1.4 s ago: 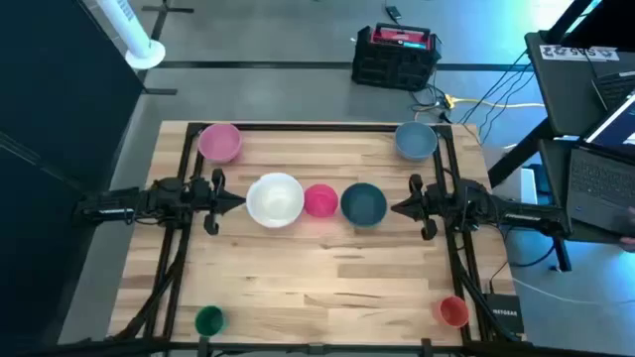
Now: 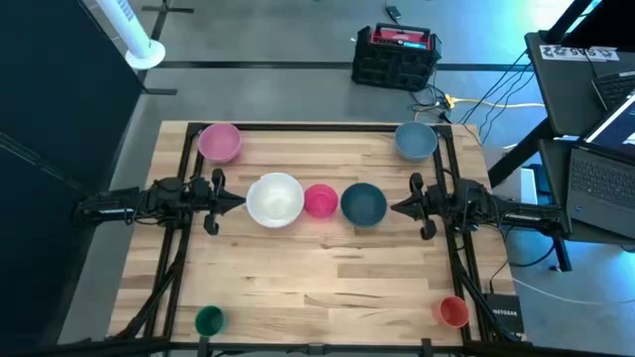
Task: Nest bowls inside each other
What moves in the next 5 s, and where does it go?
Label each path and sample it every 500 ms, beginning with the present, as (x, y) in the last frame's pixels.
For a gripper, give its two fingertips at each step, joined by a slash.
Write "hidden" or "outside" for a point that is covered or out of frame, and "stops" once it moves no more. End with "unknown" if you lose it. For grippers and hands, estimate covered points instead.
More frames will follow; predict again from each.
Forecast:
robot's left gripper: (246, 202)/(246, 202) (246, 202)/(246, 202) (246, 202)/(246, 202) (245, 192)/(245, 192) (239, 151)/(239, 151) (234, 109)/(234, 109) (231, 127)/(235, 130) (230, 138)/(235, 143) (231, 151)/(236, 156) (229, 157)/(234, 162) (240, 153)/(240, 153)
robot's right gripper: (391, 207)/(391, 207) (391, 203)/(391, 203) (391, 203)/(391, 203) (390, 202)/(390, 202) (393, 187)/(393, 187) (397, 174)/(397, 174) (394, 179)/(394, 179) (395, 177)/(395, 177) (393, 179)/(393, 179) stops

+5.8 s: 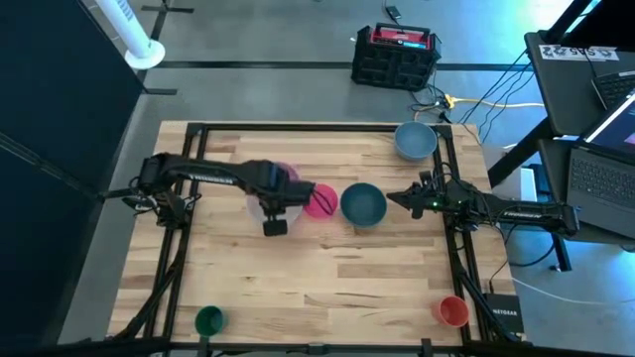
light pink bowl: (277, 183) (277, 195) stops
dark teal bowl: (363, 204) (363, 204) (363, 204) (363, 204) (363, 204) (363, 204) (366, 204) (340, 193) (299, 187) (277, 195) (276, 199)
robot's left gripper: (278, 207)/(278, 207) (277, 217)/(277, 217) (278, 214)/(279, 221) (282, 190)/(283, 199) (271, 165)/(273, 175) (255, 165)/(258, 174) (249, 167)/(252, 176) (249, 167)/(252, 176) (233, 165)/(236, 174) (214, 161)/(218, 170) (213, 161)/(217, 170)
robot's right gripper: (387, 195)/(387, 195) (387, 198)/(387, 198) (387, 198)/(387, 198) (384, 189)/(384, 188) (373, 183)/(378, 173) (369, 188)/(374, 177) (371, 189)/(372, 186) (345, 172)/(345, 171) (290, 165)/(290, 165) (276, 177)/(276, 177) (279, 178)/(279, 178)

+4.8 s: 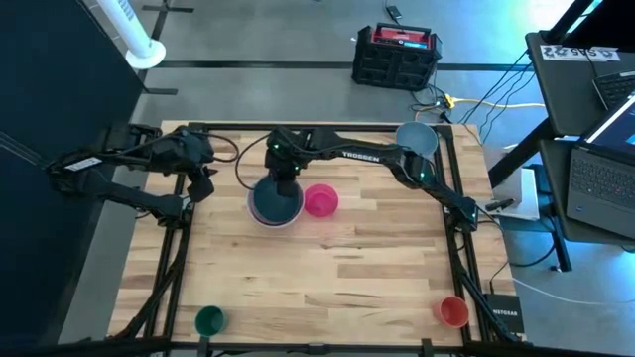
light blue bowl: (416, 141) (416, 141) (416, 141) (416, 141) (416, 141) (416, 141) (411, 141) (384, 144) (344, 159) (304, 174) (274, 189)
robot's left gripper: (213, 161)/(217, 170) (213, 161)/(217, 170) (213, 161)/(217, 170) (214, 161)/(218, 170) (224, 160)/(227, 169) (229, 160)/(232, 170) (229, 160)/(232, 169) (229, 159)/(232, 168) (228, 156)/(231, 164) (227, 156)/(231, 165) (222, 158)/(226, 167)
robot's right gripper: (275, 179)/(275, 179) (280, 181)/(281, 179) (278, 179)/(279, 169) (300, 137)/(303, 126) (385, 109)/(393, 101) (394, 145)/(402, 139) (396, 159)/(403, 153) (369, 159)/(369, 159) (308, 176)/(308, 176) (283, 193)/(283, 193) (276, 210)/(276, 210)

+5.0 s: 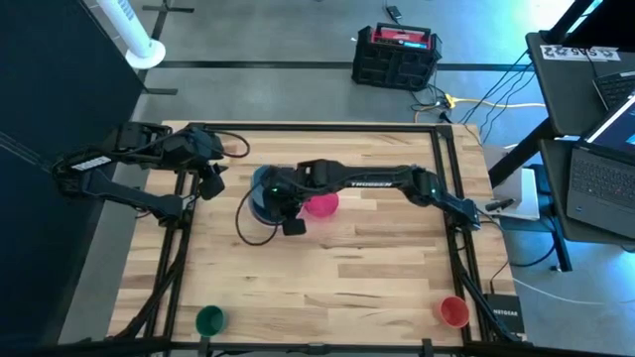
small magenta bowl: (320, 200) (320, 200) (320, 200) (320, 200) (320, 200) (320, 200) (324, 202) (329, 204) (300, 196) (278, 194) (277, 197)
robot's right gripper: (276, 210)/(276, 210) (282, 215)/(282, 215) (280, 226)/(280, 220) (278, 208)/(277, 195) (320, 185)/(320, 173) (325, 189)/(325, 179) (325, 195)/(326, 185) (327, 189)/(327, 189) (306, 174)/(306, 173) (277, 175)/(277, 175) (278, 180)/(278, 180)

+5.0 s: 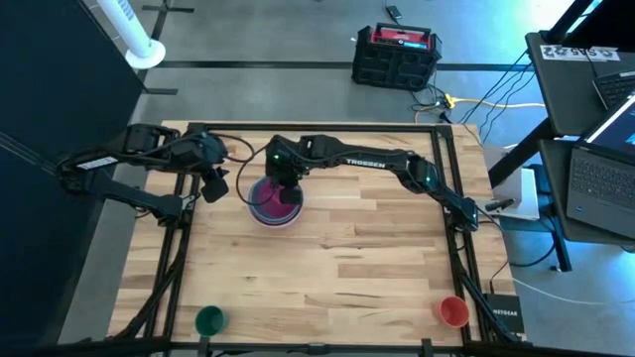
red cup: (451, 311) (451, 311) (451, 311) (451, 311) (451, 311) (451, 311) (451, 311) (450, 311) (422, 298) (376, 250) (356, 214)
robot's left gripper: (224, 162)/(228, 171) (224, 162)/(228, 171) (221, 163)/(225, 172) (224, 172)/(226, 182) (224, 180)/(225, 190) stops
robot's right gripper: (278, 180)/(278, 180) (277, 186)/(277, 177) (285, 171)/(286, 157) (334, 197)/(333, 182) (392, 251)/(393, 236) (448, 289)/(446, 273) (455, 305)/(453, 289) (448, 305)/(447, 292) (428, 292)/(428, 292) (379, 237)/(379, 237) (356, 198)/(356, 198)

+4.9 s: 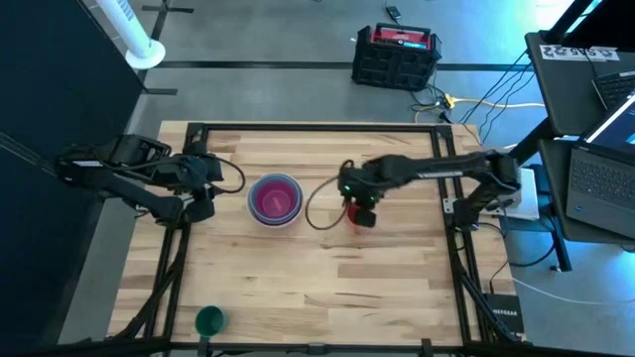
red cup: (359, 216) (343, 206) stops
green cup: (210, 320) (210, 320) (210, 320) (210, 320) (210, 320) (210, 320) (210, 325) (212, 333) (216, 339) stops
robot's left gripper: (223, 181)/(225, 191) (223, 181)/(225, 190) (223, 181)/(225, 190) (223, 181)/(225, 191) (209, 251)/(204, 261) (210, 293)/(204, 303) (210, 303)/(204, 313) (216, 304)/(211, 313) (220, 307)/(214, 316) (216, 322)/(209, 331) (220, 318)/(213, 326)
robot's right gripper: (360, 203)/(360, 203) (344, 194)/(344, 194) (342, 195)/(342, 195) (342, 196)/(343, 189) (348, 202)/(348, 193) stops

